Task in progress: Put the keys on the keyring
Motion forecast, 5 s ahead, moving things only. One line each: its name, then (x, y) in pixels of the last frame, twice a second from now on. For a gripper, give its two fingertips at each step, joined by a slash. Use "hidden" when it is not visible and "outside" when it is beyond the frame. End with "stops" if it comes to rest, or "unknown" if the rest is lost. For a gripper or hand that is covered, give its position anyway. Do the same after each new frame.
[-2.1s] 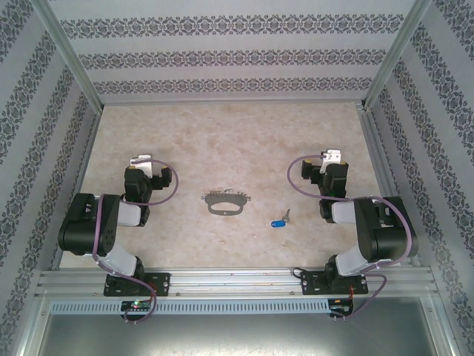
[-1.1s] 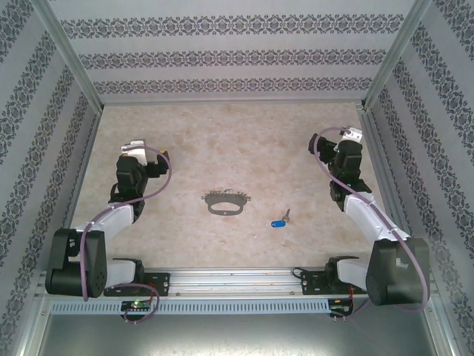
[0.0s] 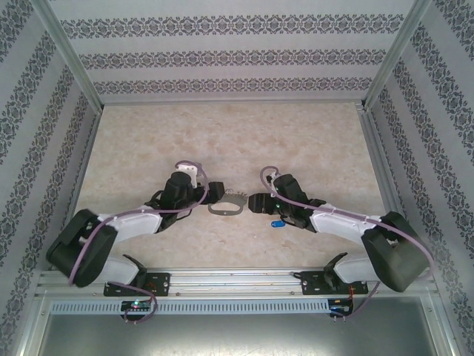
robot's left gripper: (201, 184)/(222, 185) (213, 188)/(232, 187) (208, 168)/(230, 171) (207, 173)/(228, 175) (216, 194)/(236, 195) (217, 193)/(237, 193) (217, 175)/(239, 178) (222, 183)/(243, 184) (225, 191)/(245, 190) (230, 179)/(251, 180) (222, 167)/(243, 170)
robot's right gripper: (251, 201)/(266, 201) (246, 203)/(258, 204) (240, 201)/(250, 202) (239, 201)/(249, 201) (244, 201)/(254, 201) (241, 199)/(250, 199) (238, 205)/(247, 205) (242, 200)/(251, 200) (249, 199)/(261, 200) (242, 203)/(254, 202) (238, 203)/(248, 202)

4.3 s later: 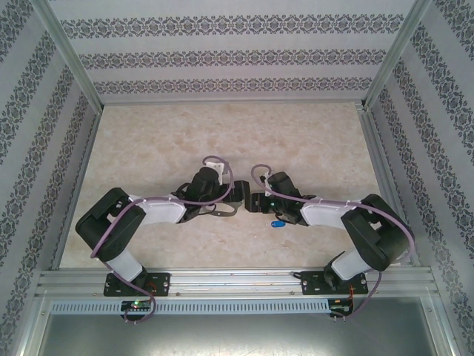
metal key holder with rings: (221, 203) (221, 203) (221, 203) (221, 203) (221, 203) (220, 203) (220, 203) (220, 203) (222, 200) (227, 191) (233, 181)
robot's left gripper: (228, 186)/(248, 187) (225, 170)/(246, 173) (214, 166)/(236, 168) (210, 165)/(231, 167) (209, 166)/(231, 167) (208, 165)/(230, 167) (209, 164)/(230, 167) (209, 164)/(230, 166) (208, 164)/(230, 166) (204, 160)/(226, 160) (210, 149)/(229, 156)
robot's right gripper: (246, 202)/(259, 202) (238, 204)/(250, 203) (234, 204)/(244, 203) (237, 204)/(244, 202) (238, 203)/(244, 202) (240, 202)/(243, 202) (239, 202)/(244, 201) (241, 203)/(245, 202) (242, 203)/(243, 203) (244, 192)/(245, 192) (247, 166)/(248, 166)

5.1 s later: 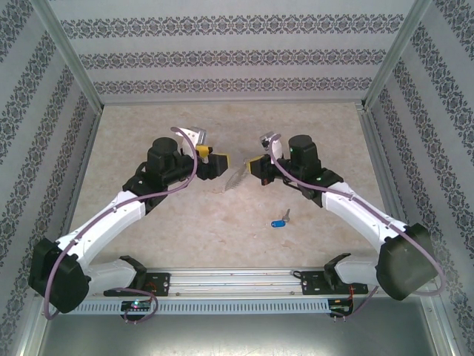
metal key holder with rings: (234, 179) (227, 177) (237, 176) (245, 176) (246, 174) (247, 172) (244, 173) (237, 174) (237, 172) (235, 174) (236, 177)
robot's left gripper: (213, 149)/(229, 157) (223, 153)/(232, 158) (230, 152)/(234, 155) (234, 154)/(237, 157) (237, 155)/(239, 157) (240, 156)/(240, 156) (237, 154)/(237, 154) (236, 155)/(236, 155) (238, 154)/(238, 154) (235, 158)/(235, 158) (235, 161)/(235, 161)
robot's right gripper: (247, 164)/(247, 164) (240, 162)/(240, 162) (239, 161)/(239, 161) (238, 160)/(239, 159) (239, 158)/(240, 158) (253, 156)/(259, 151) (263, 158)/(271, 155) (257, 160)/(263, 156) (255, 162)/(261, 157) (266, 163)/(276, 162) (258, 169)/(264, 164)

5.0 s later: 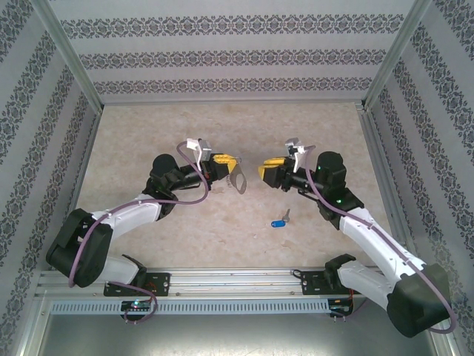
robot's right gripper: (258, 169)/(264, 164) (248, 167)/(250, 162) (244, 163)/(246, 159) (243, 161)/(245, 158) (244, 159)/(244, 159) stops

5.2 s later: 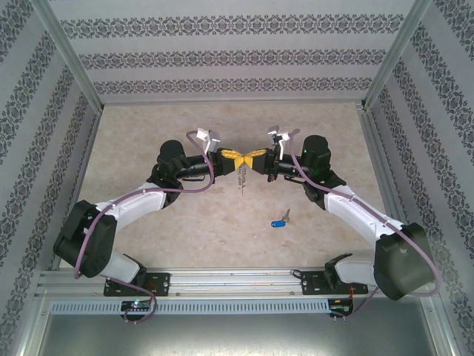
metal key holder with rings: (241, 178) (238, 183) (233, 185) stops
key with blue tag: (281, 220) (281, 220) (281, 220) (281, 220) hidden hidden hidden hidden (276, 221) (271, 225) (271, 225)
robot's left gripper: (243, 159)/(243, 159) (240, 166)/(240, 166) (234, 166)/(234, 167) (231, 169)/(232, 169) stops
robot's right gripper: (246, 158)/(246, 157) (265, 151)/(279, 150) (280, 200)/(292, 202) (281, 217)/(291, 217) (282, 219)/(288, 219) (281, 219)/(287, 219) (282, 220)/(288, 220) (286, 220)/(286, 220) (282, 215)/(282, 215) (271, 216)/(271, 216) (270, 217)/(273, 218)

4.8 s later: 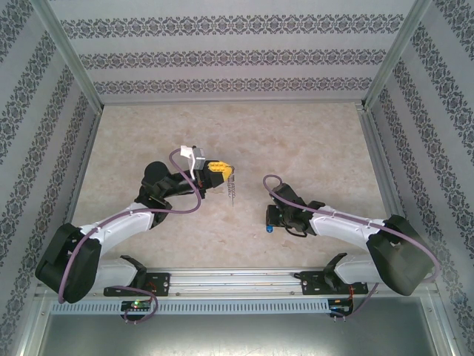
metal key holder with rings: (231, 187) (231, 187) (232, 187) (233, 186) (240, 185) (245, 186) stops
key with blue tag: (270, 225) (271, 225) (271, 206) (269, 187) (267, 175) (266, 172) (261, 172) (256, 171) stops
robot's left gripper: (231, 169)/(231, 169) (231, 169)/(231, 169) (231, 169)/(231, 169) (233, 168)/(233, 168) (241, 167)/(241, 167) (246, 170)/(246, 170) (249, 169)/(249, 169) stops
robot's right gripper: (269, 216)/(272, 216) (271, 218)/(272, 218) (272, 206)/(273, 207) (272, 183)/(272, 183) (269, 170)/(270, 170) (269, 168)/(269, 168) (261, 168)/(261, 168) stops

